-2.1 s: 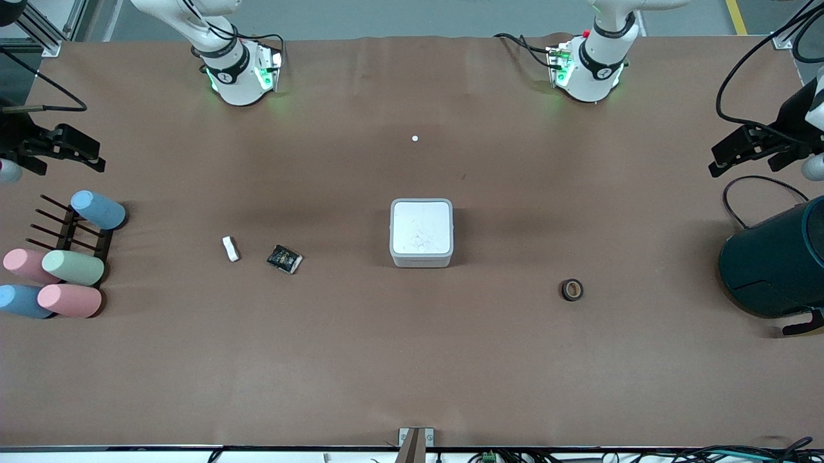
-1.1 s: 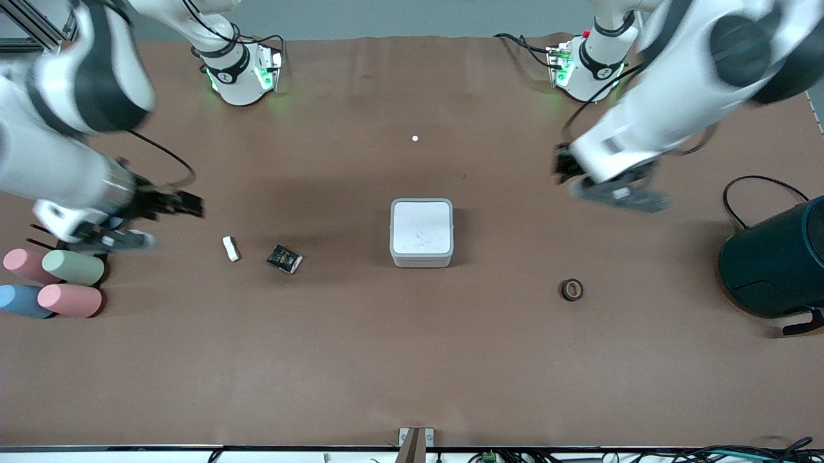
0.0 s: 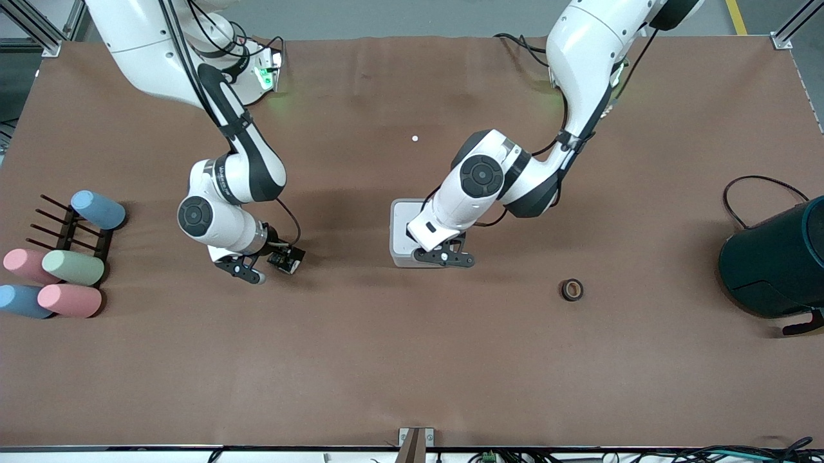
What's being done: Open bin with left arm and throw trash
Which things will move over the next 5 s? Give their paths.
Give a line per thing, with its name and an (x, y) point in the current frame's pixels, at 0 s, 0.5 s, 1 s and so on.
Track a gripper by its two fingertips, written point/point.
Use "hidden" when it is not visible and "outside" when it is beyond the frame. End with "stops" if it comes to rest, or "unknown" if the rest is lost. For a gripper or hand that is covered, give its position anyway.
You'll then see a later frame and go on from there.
white bin lid: (421, 228) (421, 228) (421, 197) stops
small black packet: (285, 260) (285, 260) (287, 261) (286, 260) (327, 246) (404, 225) (413, 223) (414, 225) (411, 227) stops
black tape roll: (572, 289) (572, 289) (572, 289) (572, 289) (572, 289) (571, 289) (559, 284) (502, 263) hidden hidden hidden
robot's left gripper: (424, 245)/(424, 245) (426, 245)/(426, 245) (493, 250)/(496, 250) (571, 286)/(598, 298) (561, 284)/(593, 299) (564, 287)/(584, 297) (556, 288)/(573, 295) (501, 269)/(520, 271) (451, 244)/(470, 244) (447, 242)/(465, 241) (430, 233)/(447, 233)
robot's right gripper: (273, 242)/(301, 254) (274, 243)/(301, 255) (275, 250)/(300, 262) (281, 255)/(296, 262) (326, 239)/(342, 246) (392, 224)/(409, 227) (401, 221)/(418, 223) (395, 223)/(424, 226) (390, 225)/(424, 229) (330, 235)/(365, 242) (231, 249)/(265, 252)

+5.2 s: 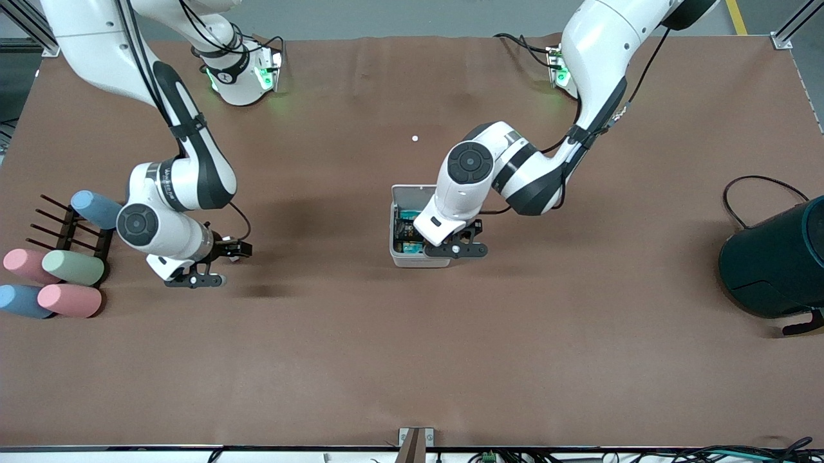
small white stick: (230, 248) (230, 248) (230, 248) (230, 248) (254, 246) (289, 244) (323, 241) (385, 237) (420, 235) stops
robot's left gripper: (435, 239)/(452, 239) (437, 242)/(454, 242) (432, 239)/(451, 239) (426, 240)/(463, 242) (497, 262)/(538, 253) (602, 233)/(650, 225) (705, 170)/(761, 164) (710, 169)/(767, 165) stops
robot's right gripper: (215, 254)/(247, 253) (208, 253)/(238, 249) (221, 250)/(234, 248) (221, 247)/(238, 245) (229, 244)/(236, 243) (233, 236)/(234, 236) (304, 235)/(306, 235) (402, 242)/(403, 243) (414, 239)/(416, 240) (420, 229)/(424, 232) (413, 225)/(429, 236)

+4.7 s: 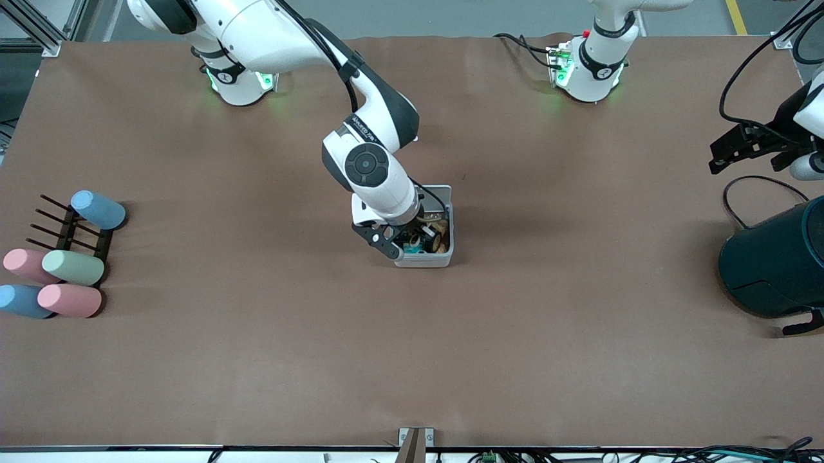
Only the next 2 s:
robot's right gripper: (419, 229)/(425, 233) (412, 224)/(430, 237) (406, 230)/(425, 245) (339, 225)/(361, 244) (186, 191)/(216, 202)

